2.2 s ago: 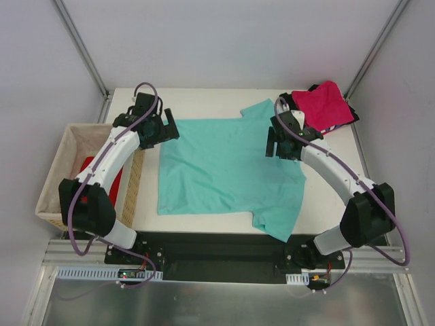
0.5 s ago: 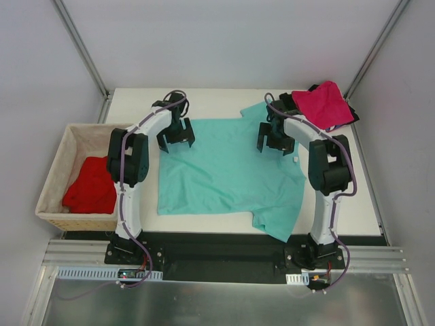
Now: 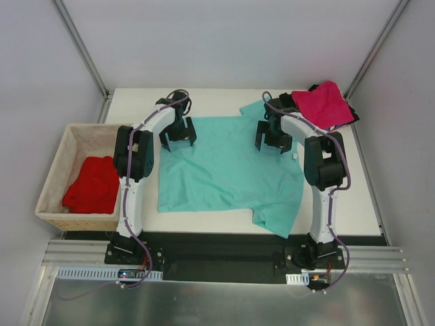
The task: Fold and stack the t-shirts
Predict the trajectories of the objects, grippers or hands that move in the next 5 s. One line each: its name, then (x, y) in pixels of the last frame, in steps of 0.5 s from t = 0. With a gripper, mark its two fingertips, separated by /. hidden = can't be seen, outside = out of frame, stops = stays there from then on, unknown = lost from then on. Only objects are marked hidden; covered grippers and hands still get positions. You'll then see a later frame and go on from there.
teal t-shirt: (233, 165) (232, 157) (232, 152) stops
robot's left gripper: (170, 150)/(191, 145) (171, 142)/(191, 137) (170, 135)/(190, 129) (150, 132)/(176, 126) (140, 179)/(165, 174) (145, 190)/(169, 184) (157, 203)/(178, 193) (153, 195)/(173, 184) (154, 191)/(172, 180) (156, 189)/(163, 184) (159, 189)/(160, 188)
robot's right gripper: (261, 149)/(281, 152) (261, 143)/(281, 146) (264, 137)/(284, 140) (270, 146)/(296, 145) (284, 197)/(307, 191) (275, 207)/(298, 204) (271, 203)/(295, 199) (267, 201)/(291, 197) (266, 200)/(290, 196) (266, 202)/(291, 198) (265, 204)/(289, 200)

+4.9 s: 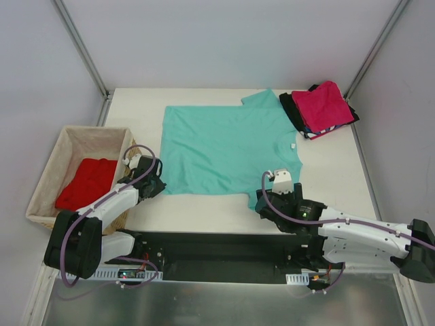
robot's right gripper: (265, 204)/(290, 199) (265, 205)/(290, 202) (273, 202)/(296, 206) (282, 208)/(305, 214) (274, 216)/(296, 221) (275, 218)/(285, 221) (274, 219)/(284, 222) (277, 217)/(285, 220) (281, 218)/(289, 221) (280, 218)/(286, 220) (282, 218)/(282, 218)

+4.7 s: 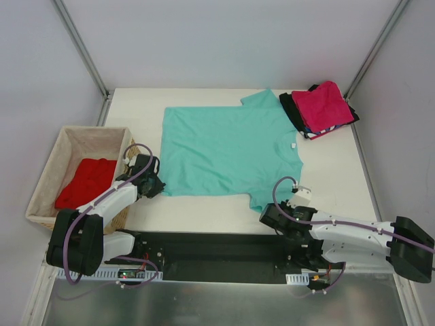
teal t-shirt: (232, 152) (232, 152) (232, 150) (232, 146) (232, 143) (231, 140) (230, 138) (228, 136) stops
robot's left gripper: (160, 189)/(160, 189) (160, 189)/(160, 189) (159, 186)/(160, 186) (161, 169)/(161, 168) (160, 164)/(160, 163) (159, 153)/(159, 152) (158, 154)/(159, 153) (154, 150)/(155, 150) (155, 144)/(156, 143) (156, 141)/(156, 141) (158, 145)/(158, 145)
robot's right gripper: (282, 219)/(283, 219) (281, 218)/(281, 218) (279, 204)/(279, 204) (292, 184)/(292, 184) (294, 166)/(294, 166) (296, 153)/(296, 153) (288, 140)/(288, 140) (284, 134)/(284, 134) (286, 127)/(286, 127) (283, 130)/(283, 130) (280, 136)/(280, 136)

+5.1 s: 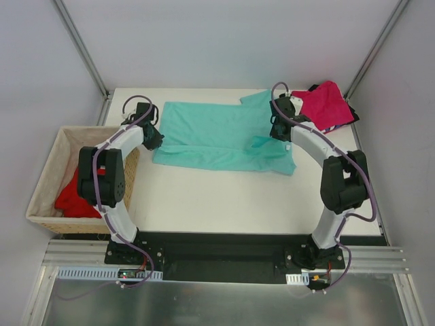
robot's left gripper: (158, 145)/(159, 145) (150, 145)/(167, 132) (154, 146)/(172, 133) (159, 158)/(179, 148) (164, 155)/(183, 145) (164, 152)/(183, 143) (165, 148)/(184, 139) (163, 143)/(181, 134) (157, 140)/(176, 130) (167, 146)/(188, 137) (168, 160)/(188, 153)
robot's right gripper: (280, 136)/(280, 136) (269, 128)/(285, 133) (267, 132)/(288, 136) (277, 164)/(298, 167) (278, 163)/(299, 167) (277, 163)/(298, 166) (278, 162)/(299, 165) (278, 163)/(299, 167) (275, 163)/(297, 166) (274, 170)/(295, 172) (275, 168)/(296, 171)

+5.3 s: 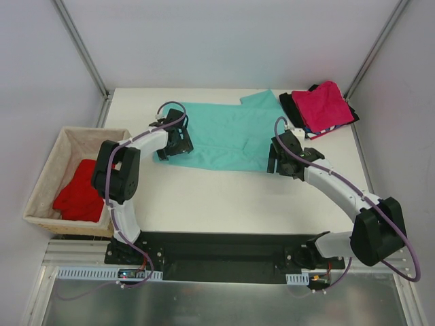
robot's left gripper: (168, 158)/(187, 152) (168, 158)/(187, 152) (166, 158)/(186, 152) (166, 158)/(186, 153) (165, 158)/(184, 153) (163, 158)/(182, 152) (165, 139)/(186, 133) (166, 153)/(186, 149) (167, 153)/(187, 149) (166, 154)/(186, 149) (165, 159)/(184, 154)
robot's right gripper: (275, 168)/(296, 171) (277, 174)/(298, 176) (285, 160)/(306, 163) (284, 166)/(305, 168) (286, 164)/(306, 166) (288, 159)/(307, 161) (281, 138)/(303, 143) (262, 156)/(282, 159) (259, 158)/(278, 160) (260, 161)/(279, 163) (262, 164)/(281, 168)

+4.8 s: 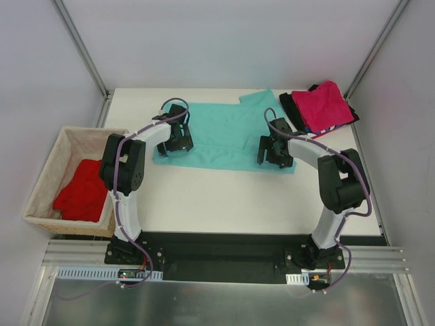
teal t-shirt: (226, 134) (226, 142) (225, 149) (224, 156) (223, 164) (222, 172) (225, 180) (226, 190) stops
robot's left gripper: (166, 156)/(185, 151) (163, 167)/(183, 161) (165, 177)/(185, 172) (161, 188)/(182, 182) (158, 196)/(179, 190) (160, 202)/(181, 197) (162, 206)/(184, 201) (160, 216)/(181, 211) (158, 214)/(180, 209) (163, 186)/(187, 181) (158, 172)/(179, 165)
robot's right gripper: (261, 163)/(280, 166) (262, 168)/(281, 171) (258, 177)/(278, 179) (259, 186)/(279, 188) (258, 194)/(278, 197) (256, 204)/(277, 207) (255, 214)/(276, 217) (265, 230)/(287, 234) (273, 224)/(297, 229) (277, 186)/(300, 191) (268, 168)/(289, 171)

